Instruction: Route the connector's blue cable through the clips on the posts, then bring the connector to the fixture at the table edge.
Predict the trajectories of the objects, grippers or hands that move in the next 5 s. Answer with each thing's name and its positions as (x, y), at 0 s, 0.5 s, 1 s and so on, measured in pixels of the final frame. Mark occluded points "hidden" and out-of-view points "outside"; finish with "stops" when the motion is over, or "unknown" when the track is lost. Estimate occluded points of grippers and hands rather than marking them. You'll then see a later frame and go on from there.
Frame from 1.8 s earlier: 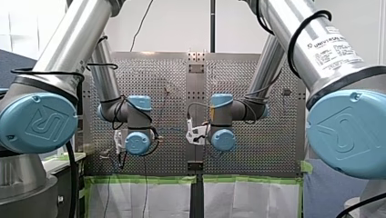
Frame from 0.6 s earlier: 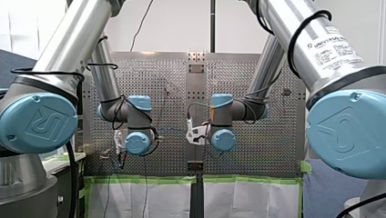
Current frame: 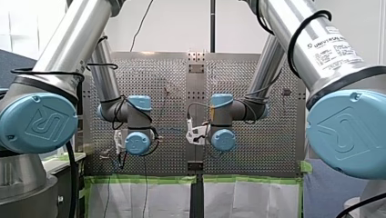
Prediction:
blue cable with connector: (145, 167) (145, 167) (145, 167) (145, 167) (145, 167) (145, 167) (145, 167) (145, 167) (146, 168) (150, 169) (154, 170)
robot's left gripper: (152, 133) (152, 133) (152, 133) (152, 133) (152, 133) (152, 133) (152, 133) (152, 133) (152, 133) (152, 133) (167, 135)
robot's right gripper: (207, 128) (207, 128) (207, 128) (207, 128) (207, 128) (207, 128) (207, 128) (207, 128) (207, 137) stops

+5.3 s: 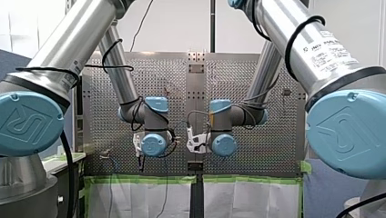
blue cable with connector: (157, 171) (154, 166) (150, 158) (146, 152) (142, 149) (141, 148) (142, 146) stops
robot's left gripper: (170, 135) (166, 126) (158, 116) (147, 108) (145, 105) (145, 103) (147, 99) (149, 94) stops
robot's right gripper: (207, 138) (206, 126) (205, 109) (203, 103) (202, 98) (207, 98) (208, 94) (210, 92) (212, 92) stops

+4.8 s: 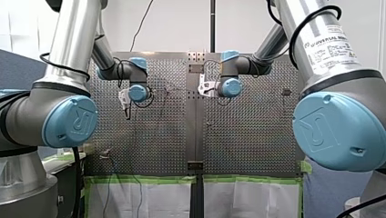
blue cable with connector: (144, 144) (145, 144) (145, 144) (145, 144) (145, 145) (146, 145) (147, 145) (149, 145) (149, 145) (151, 145) (153, 145)
robot's left gripper: (148, 93) (150, 93) (150, 93) (149, 93) (150, 95) (149, 96) (149, 93) (154, 100) (156, 97) (156, 95) (157, 91)
robot's right gripper: (213, 91) (214, 90) (220, 92) (224, 88) (225, 89) (222, 91) (221, 91) stops

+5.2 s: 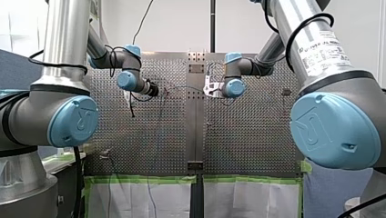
robot's left gripper: (157, 91) (157, 91) (157, 91) (158, 91) (158, 91) (163, 90) (163, 90) (164, 90) (164, 90) (166, 85) (166, 85)

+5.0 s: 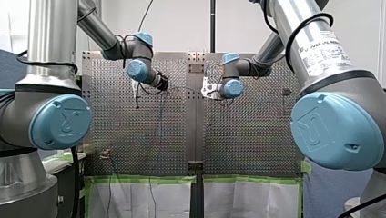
blue cable with connector: (154, 145) (154, 145) (154, 145) (154, 145) (154, 145) (154, 145) (154, 145) (154, 145) (154, 145) (153, 150) (155, 155)
robot's left gripper: (166, 85) (176, 85) (179, 94) (175, 90) (176, 91) (174, 90) (174, 89) (173, 90) (174, 93) (178, 100) (182, 109)
robot's right gripper: (216, 94) (216, 95) (216, 95) (217, 95) (216, 95) (216, 95) (216, 96) (216, 96) (217, 98) (222, 106) (224, 113)

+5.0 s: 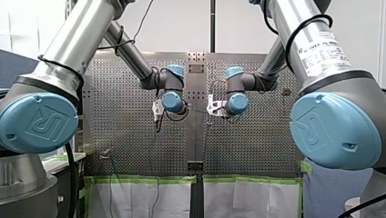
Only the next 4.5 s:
robot's left gripper: (182, 109) (185, 113) (183, 114) (185, 123) (185, 125) (186, 127) (187, 128) (188, 128) stops
robot's right gripper: (224, 113) (229, 116) (232, 127) (236, 125) (241, 123) (243, 124) (244, 126) (248, 125) stops

